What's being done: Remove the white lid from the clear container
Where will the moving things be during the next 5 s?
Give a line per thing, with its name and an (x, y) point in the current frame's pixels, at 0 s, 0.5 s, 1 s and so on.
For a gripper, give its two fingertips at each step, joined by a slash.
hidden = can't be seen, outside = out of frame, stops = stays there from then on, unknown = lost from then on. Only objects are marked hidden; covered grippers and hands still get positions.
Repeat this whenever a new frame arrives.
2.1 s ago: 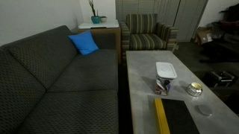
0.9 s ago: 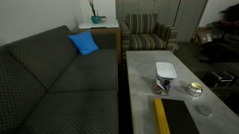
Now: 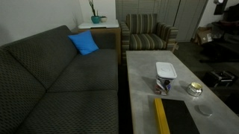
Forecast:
gripper: outside/(219, 13) outside/(216, 13) (229, 12)/(199, 12) (189, 25)/(169, 23) (179, 33)/(162, 30) (177, 32)/(160, 30) (172, 34)/(158, 36) (167, 48)/(155, 50) (168, 56)/(158, 58) (166, 58)/(162, 58) (166, 61)/(166, 61)

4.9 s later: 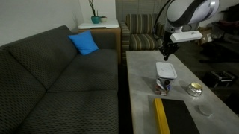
gripper: (166, 60)/(165, 60) (168, 64)/(168, 64) (168, 62)/(168, 62) (167, 69)/(167, 69) (166, 70)/(166, 70) (166, 70)/(166, 70) (166, 70)/(166, 70) (166, 70)/(166, 70) (166, 67)/(165, 67) (168, 67)/(164, 67) (168, 63)/(158, 64)

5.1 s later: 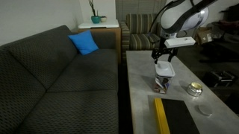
white lid: (165, 69) (165, 69) (165, 69) (164, 69) (164, 68) (164, 66) (170, 65) (181, 68) (173, 66) (169, 65) (178, 66)
clear container with snacks: (163, 79) (163, 79) (163, 79) (162, 78) (162, 78) (161, 77) (163, 77) (166, 77) (161, 78) (158, 79) (158, 78)
gripper: (168, 62)/(156, 64) (170, 65)/(157, 67) (168, 66)/(157, 68) (166, 66)/(159, 67) (166, 66)/(159, 67) (166, 62)/(159, 63) (172, 61)/(165, 62) (185, 65)/(177, 66) (175, 64)/(168, 63) (171, 63)/(164, 62) (183, 62)/(176, 62)

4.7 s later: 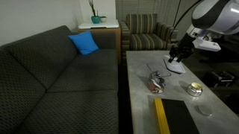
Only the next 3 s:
white lid: (174, 65) (180, 68) (176, 81) (177, 85) (179, 88) (179, 89) (179, 90)
gripper: (177, 62)/(171, 62) (183, 66)/(176, 66) (177, 77)/(171, 78) (178, 81)/(171, 82) (180, 84)/(174, 85) (183, 86)/(176, 86) (186, 86)/(173, 84)

